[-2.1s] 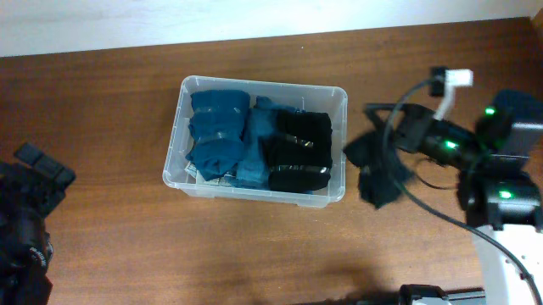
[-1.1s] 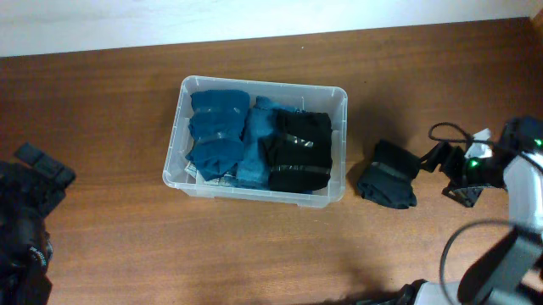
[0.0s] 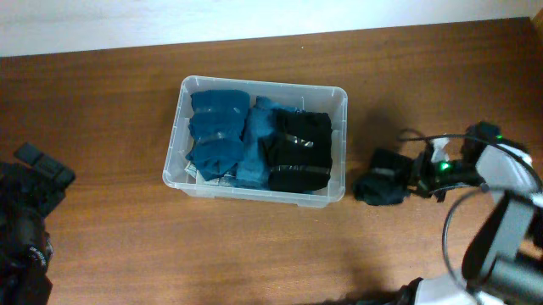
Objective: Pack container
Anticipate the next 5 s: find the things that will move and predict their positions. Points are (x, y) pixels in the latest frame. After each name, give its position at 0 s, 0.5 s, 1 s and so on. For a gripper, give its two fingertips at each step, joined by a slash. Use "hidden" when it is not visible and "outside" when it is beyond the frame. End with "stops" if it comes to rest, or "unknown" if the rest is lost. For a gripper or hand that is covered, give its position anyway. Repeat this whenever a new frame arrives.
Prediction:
black taped garment bundle: (384, 177) (325, 146) (296, 155) (286, 176) (286, 176) (286, 176) (286, 176) (284, 175) (281, 157) (278, 137) (277, 135)
robot's right gripper: (390, 180)/(394, 185) (359, 101)/(361, 101) (265, 96)/(270, 97) (286, 132)/(299, 130) (336, 133)/(336, 133) (352, 139)/(352, 139) (307, 166)/(342, 159) (299, 179)/(309, 177) (276, 133)/(276, 133) (276, 126)/(303, 114) (277, 116)/(277, 116)

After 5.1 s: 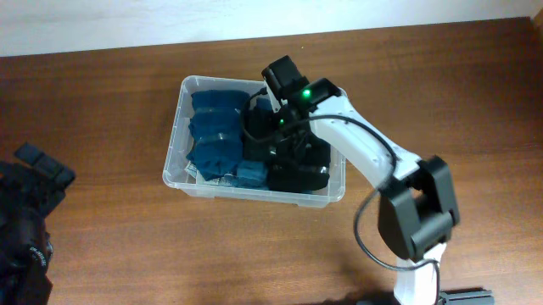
robot's left gripper: outside/(39, 138) outside/(39, 138) outside/(39, 138) outside/(39, 138) outside/(39, 138) outside/(39, 138) outside/(38, 138) outside/(39, 138) outside/(39, 139) (13, 200)/(61, 156) (107, 198)/(151, 185)
robot's right gripper: (278, 124)/(278, 124) (265, 137)/(302, 125) (346, 116)/(403, 103) (465, 161)/(539, 164) (414, 189)/(464, 197) (390, 207)/(433, 212) (381, 215)/(422, 220) stops

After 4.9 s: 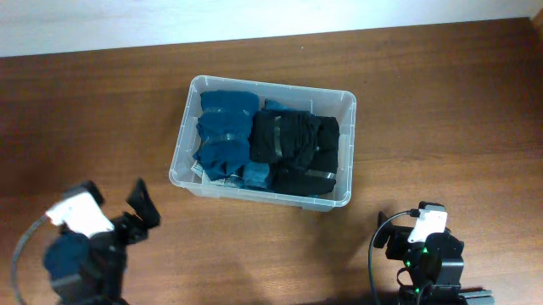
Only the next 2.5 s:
robot's left gripper: (96, 194)/(142, 178) (126, 207)/(172, 203) (119, 214)/(165, 207) stops

